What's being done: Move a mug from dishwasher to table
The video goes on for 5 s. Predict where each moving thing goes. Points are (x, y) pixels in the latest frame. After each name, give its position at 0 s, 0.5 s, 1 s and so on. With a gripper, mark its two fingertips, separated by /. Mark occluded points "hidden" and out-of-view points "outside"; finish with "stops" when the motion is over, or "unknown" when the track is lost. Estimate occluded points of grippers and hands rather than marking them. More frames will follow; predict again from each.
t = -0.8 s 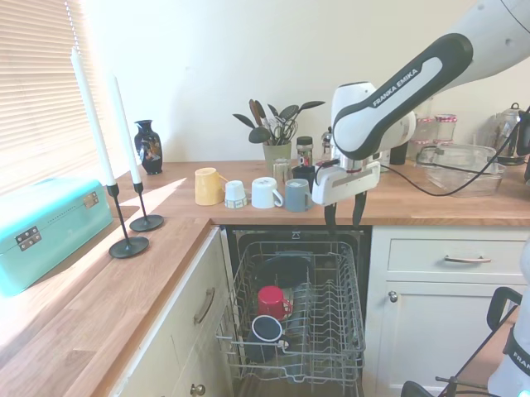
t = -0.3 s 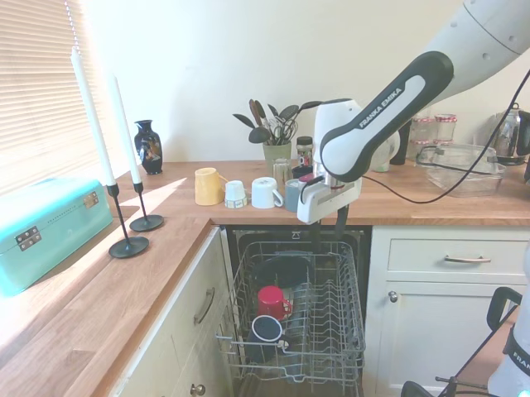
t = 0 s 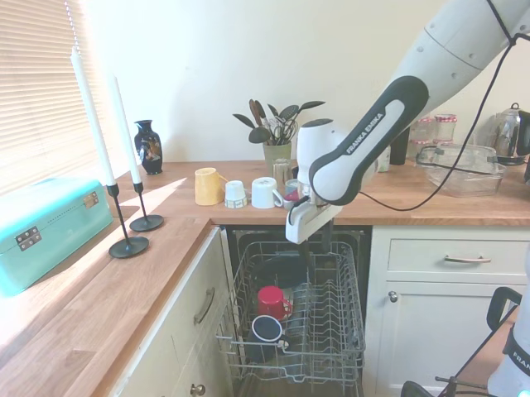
gripper: (325, 249)/(307, 264) (304, 277)/(289, 295) (302, 289)/(289, 309) (299, 290)/(288, 310) (297, 298)/(287, 318) (293, 302)/(284, 322) (292, 306)/(283, 325) (291, 305)/(282, 325) (288, 308)/(281, 323) (283, 311)/(280, 319) (285, 316)/(284, 318)

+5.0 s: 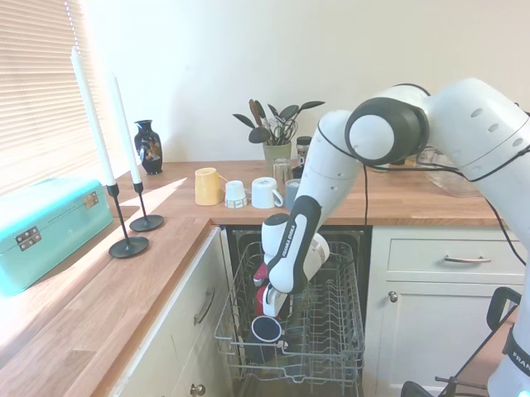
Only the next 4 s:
red mug: (270, 303) (271, 294) (274, 283) (275, 253) (298, 227) (322, 209) (334, 201) (334, 196) (329, 196)
gripper: (285, 316)/(284, 318) (286, 305)/(285, 307) (293, 293)/(292, 295) (294, 267)/(293, 269) (310, 235)/(308, 237) (340, 221)/(339, 223) (350, 212)/(348, 213) (348, 206)/(346, 207) (342, 206)/(341, 207)

